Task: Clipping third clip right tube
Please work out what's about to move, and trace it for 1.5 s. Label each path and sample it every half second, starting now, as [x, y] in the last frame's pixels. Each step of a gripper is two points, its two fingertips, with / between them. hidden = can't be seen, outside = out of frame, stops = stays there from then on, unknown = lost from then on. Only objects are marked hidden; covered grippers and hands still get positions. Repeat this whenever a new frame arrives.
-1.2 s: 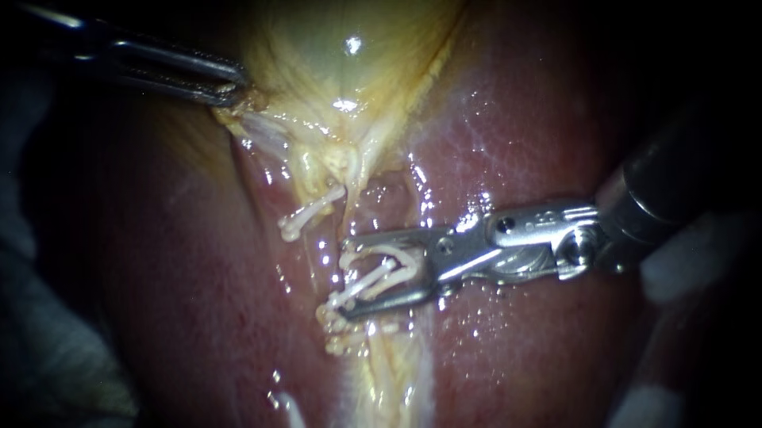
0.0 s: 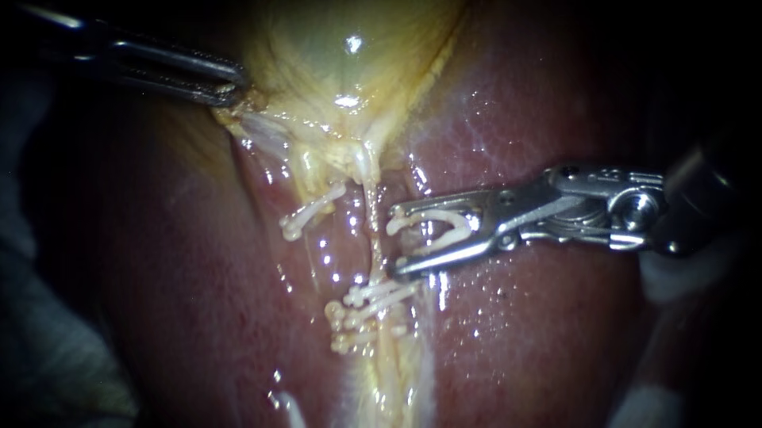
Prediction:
white surgical clip: [432, 233] [410, 222] [382, 221] [369, 196]
right gripper: [392, 212]/[392, 272] [372, 199]/[367, 257] [345, 196]/[339, 251] [329, 177]/[324, 222]

